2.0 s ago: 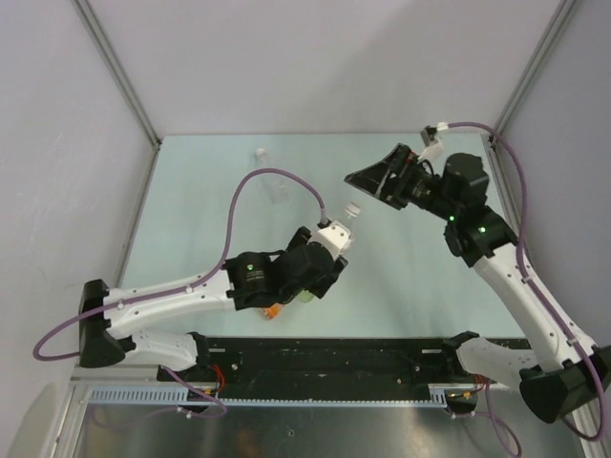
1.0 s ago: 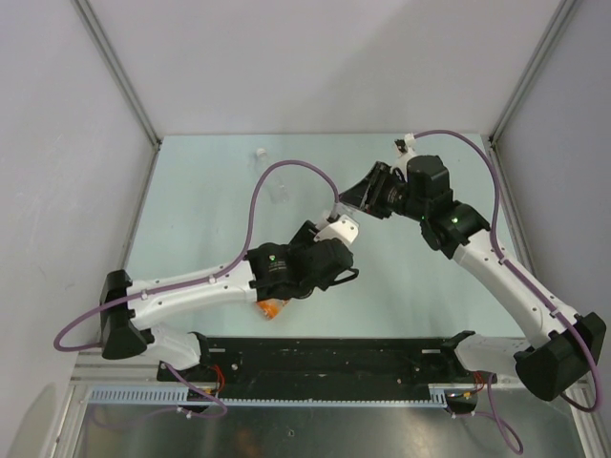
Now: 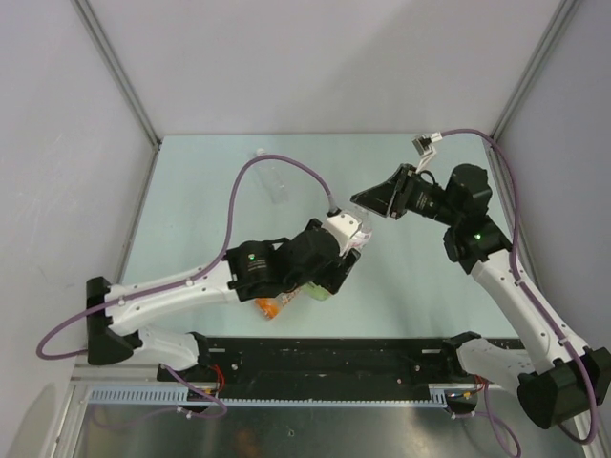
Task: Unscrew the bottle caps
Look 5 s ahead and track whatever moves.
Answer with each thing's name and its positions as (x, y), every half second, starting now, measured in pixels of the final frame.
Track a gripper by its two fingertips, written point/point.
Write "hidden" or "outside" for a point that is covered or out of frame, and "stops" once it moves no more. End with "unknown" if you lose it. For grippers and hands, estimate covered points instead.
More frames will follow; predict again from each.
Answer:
clear bottle with white fruit label: (338, 257) (344, 264) (340, 266) (335, 267) (332, 265) (331, 265) (335, 262) (354, 242) (386, 227) (402, 224) (403, 228)
robot's left gripper: (324, 253)/(346, 272) (334, 259)/(353, 282) (335, 264)/(352, 287) (323, 263)/(342, 285) (318, 260)/(339, 281) (318, 261)/(338, 282) (315, 258)/(341, 286) (295, 241)/(327, 266) (298, 242)/(329, 266) (305, 253)/(334, 275) (293, 262)/(322, 277)
robot's right gripper: (353, 196)/(357, 195) (358, 205)/(357, 199) (369, 200)/(366, 186) (383, 185)/(387, 171) (354, 210)/(361, 197) (343, 216)/(344, 213) (343, 217)/(346, 212) (356, 209)/(363, 206) (404, 188)/(415, 189) (412, 193)/(423, 193) (409, 199)/(420, 199)

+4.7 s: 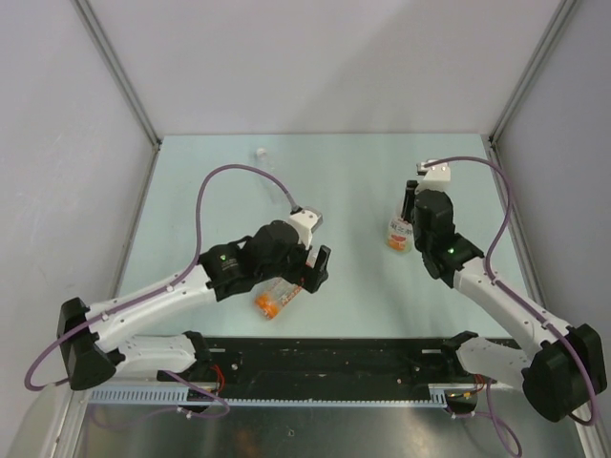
orange-labelled bottle: (285, 289) (285, 289) (285, 289) (285, 289) (287, 290) (308, 264) (321, 255) (318, 244) stops
white cap of orange bottle: hidden hidden (317, 258) (317, 258) (316, 256) (335, 226) (349, 212) (343, 201) stops
robot's left gripper: (297, 257)/(326, 275) (291, 264)/(320, 279) (279, 269)/(308, 283) (266, 289)/(294, 305) (270, 296)/(288, 307) (291, 275)/(308, 285) (302, 261)/(318, 273) (299, 249)/(316, 260) stops
robot's right gripper: (411, 194)/(421, 194) (402, 200)/(428, 201) (405, 194)/(441, 198) (399, 191)/(430, 196) (394, 189)/(421, 195) (380, 181)/(405, 187) (344, 193)/(369, 197) (339, 198)/(363, 205) (333, 195)/(355, 202) (339, 195)/(349, 199) (340, 195)/(348, 198)

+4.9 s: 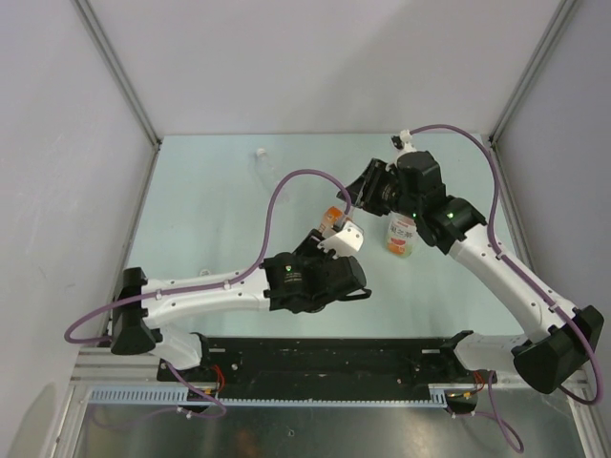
orange-labelled bottle: (320, 246) (329, 248) (349, 251) (356, 259) (344, 255) (323, 249) (319, 252) (319, 250) (319, 249) (321, 249) (331, 255)
white cap of orange bottle: (344, 198) (354, 201) (372, 207) (380, 213) (369, 211) (348, 208) (341, 209) (340, 206) (341, 205) (343, 204) (353, 206)
robot's left gripper: (302, 249)/(318, 259) (314, 254)/(330, 265) (340, 263)/(353, 277) (352, 273)/(362, 288) (338, 277)/(348, 290) (310, 261)/(323, 271) (303, 261)/(315, 270) (302, 259)/(315, 268) (301, 258)/(314, 267) (307, 259)/(320, 267) (326, 263)/(338, 273)
robot's right gripper: (340, 195)/(348, 198) (348, 195)/(357, 197) (363, 192)/(368, 193) (363, 197)/(365, 193) (375, 182)/(382, 176) (356, 173)/(372, 180) (324, 200)/(346, 208) (331, 201)/(343, 206) (334, 201)/(341, 204) (336, 196)/(343, 198) (349, 192)/(351, 190)

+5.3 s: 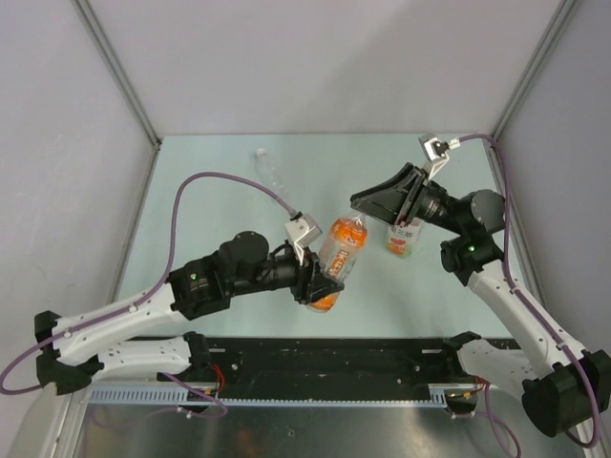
orange-labelled bottle: (338, 260) (344, 268) (344, 268) (323, 249) (322, 247) (318, 246) (318, 246) (318, 246) (317, 246) (317, 246) (324, 245)
white cap of orange bottle: (360, 208) (367, 217) (368, 218) (342, 201) (343, 197) (339, 195) (338, 195) (338, 197) (338, 199) (338, 200) (346, 200)
robot's left gripper: (337, 275)/(344, 287) (344, 282)/(349, 294) (341, 281)/(346, 293) (315, 261)/(326, 269) (309, 253)/(322, 261) (302, 251)/(315, 259) (305, 250)/(318, 258) (302, 252)/(315, 260) (300, 253)/(313, 261) (302, 253)/(315, 261) (307, 253)/(320, 261)
robot's right gripper: (352, 200)/(352, 196) (362, 206)/(360, 195) (373, 180)/(381, 175) (343, 170)/(367, 176) (328, 188)/(351, 192) (332, 190)/(342, 192) (329, 189)/(344, 192) (328, 190)/(350, 194) (332, 192)/(350, 196) (334, 197)/(340, 199) (336, 195)/(343, 196)

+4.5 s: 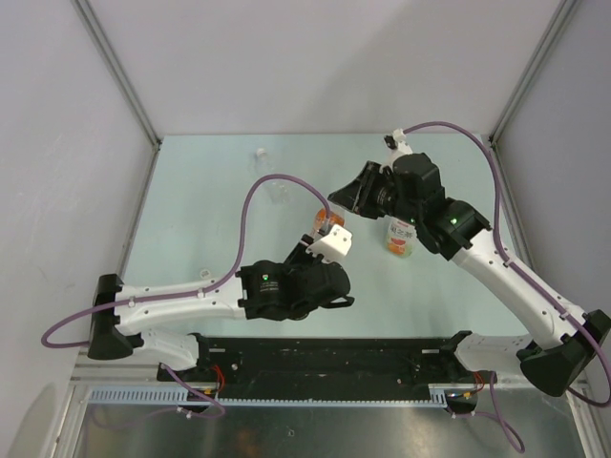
orange-labelled bottle: (317, 246) (324, 244) (333, 247) (342, 255) (346, 260) (327, 246) (316, 239) stops
white cap of orange bottle: (338, 200) (347, 200) (360, 200) (366, 204) (373, 211) (351, 199) (339, 193) stops
robot's left gripper: (302, 253)/(315, 261) (308, 253)/(321, 261) (324, 256)/(336, 266) (344, 270)/(351, 283) (339, 271)/(347, 283) (316, 255)/(328, 263) (305, 247)/(317, 255) (303, 248)/(315, 255) (300, 248)/(312, 256) (298, 248)/(310, 256) (305, 249)/(317, 256)
robot's right gripper: (335, 198)/(340, 199) (337, 194)/(344, 195) (352, 192)/(356, 192) (359, 198)/(359, 192) (366, 184)/(374, 175) (347, 168)/(371, 174) (328, 188)/(350, 195) (332, 190)/(344, 194) (330, 191)/(344, 195) (336, 193)/(338, 194) (341, 192)/(345, 193)

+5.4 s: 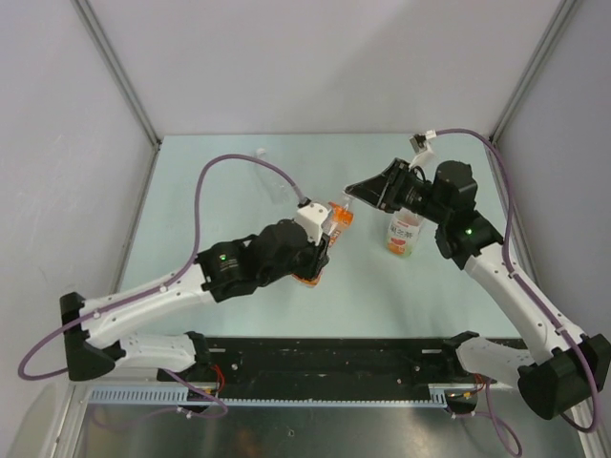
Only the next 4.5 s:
orange-labelled bottle: (325, 241) (336, 246) (338, 251) (336, 254) (328, 248) (318, 242) (314, 242) (313, 242) (314, 243) (324, 246)
white cap of orange bottle: (349, 192) (357, 191) (359, 196) (358, 202) (349, 199) (338, 195) (334, 196) (333, 197) (336, 200) (349, 200)
robot's left gripper: (316, 250)/(328, 258) (336, 261)/(343, 271) (339, 267)/(344, 277) (338, 271)/(343, 282) (316, 258)/(327, 266) (308, 253)/(320, 260) (299, 252)/(311, 259) (299, 252)/(312, 259) (299, 253)/(311, 260) (316, 255)/(328, 262)
robot's right gripper: (350, 188)/(353, 189) (358, 187)/(359, 186) (361, 192)/(361, 190) (371, 178)/(377, 173) (355, 162)/(374, 171) (320, 185)/(349, 191) (331, 191)/(354, 195) (331, 196)/(342, 198) (335, 196)/(339, 197) (351, 195)/(356, 196)

